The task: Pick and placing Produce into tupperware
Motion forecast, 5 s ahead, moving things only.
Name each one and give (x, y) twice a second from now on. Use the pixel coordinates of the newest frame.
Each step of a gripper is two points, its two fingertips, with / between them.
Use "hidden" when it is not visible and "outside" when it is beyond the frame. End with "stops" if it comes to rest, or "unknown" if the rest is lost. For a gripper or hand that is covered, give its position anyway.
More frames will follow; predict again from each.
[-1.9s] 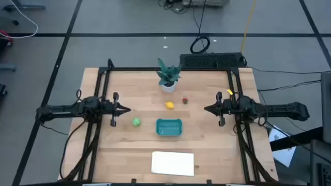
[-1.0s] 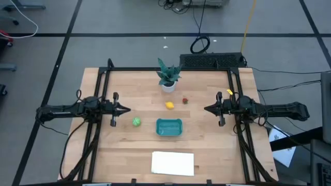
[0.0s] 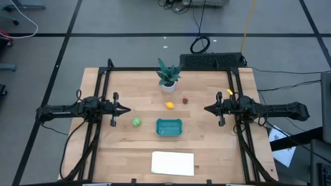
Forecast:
robot's left gripper: (131, 110)/(131, 111) (131, 110)/(131, 111) (131, 110)/(131, 111) (131, 109)/(130, 110) (130, 109)/(130, 110) (130, 108)/(130, 109) (130, 106)/(130, 107) (130, 104)/(130, 105) (129, 103)/(129, 104) (130, 98)/(130, 99) (133, 98)/(133, 99)

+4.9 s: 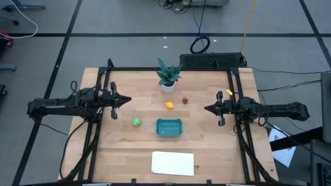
robot's left gripper: (132, 98)/(132, 99) (135, 93)/(135, 94) (136, 94)/(137, 95) (132, 98)/(133, 99) (132, 105)/(133, 106) (133, 111)/(133, 112) (134, 115)/(135, 116) (134, 115)/(134, 116) (134, 114)/(136, 119) (132, 114)/(135, 124) (136, 118)/(138, 128)

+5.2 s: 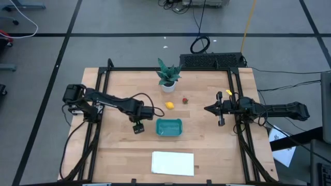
green toy cabbage: (137, 121) (137, 121) (137, 121) hidden hidden hidden hidden (145, 104) (141, 99) (134, 96) (130, 98)
robot's left gripper: (136, 116)/(139, 126) (137, 113)/(141, 123) (134, 115)/(138, 124) (133, 117)/(137, 126) (134, 118)/(136, 125) (134, 116)/(136, 123) (140, 111)/(141, 119) (144, 104)/(144, 112) (142, 95)/(142, 104) (136, 92)/(137, 101) (134, 94)/(134, 103)

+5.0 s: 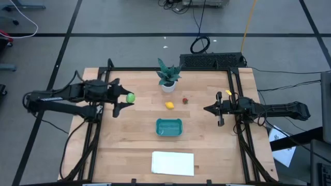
green toy cabbage: (130, 98) (133, 103) (134, 104) (134, 103) (144, 101) (156, 105) (161, 110) (163, 110) (169, 106) (169, 111) (168, 116)
robot's left gripper: (134, 94)/(134, 103) (137, 100)/(137, 109) (138, 104)/(137, 113) (138, 101)/(137, 109) (148, 97)/(148, 105) (160, 102)/(160, 110) (164, 108)/(163, 116) (166, 109)/(165, 117) (171, 104)/(170, 112) (169, 109)/(168, 116) (168, 115)/(166, 122)

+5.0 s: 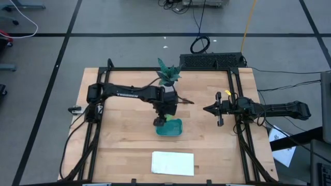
green toy cabbage: (168, 116) (168, 122) (168, 125) stops
robot's left gripper: (168, 115)/(166, 122) (170, 119)/(167, 127) (168, 123)/(166, 130) stops

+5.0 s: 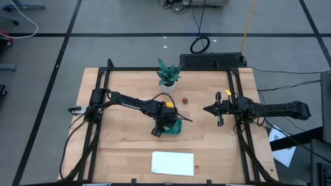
robot's left gripper: (168, 123)/(164, 130) (168, 124)/(164, 131) (168, 123)/(164, 130) (168, 124)/(164, 132) (168, 123)/(164, 131) (168, 119)/(164, 128) (168, 118)/(165, 126) (167, 117)/(165, 120) (163, 118)/(163, 118) (167, 105)/(167, 105) (159, 95)/(159, 95)

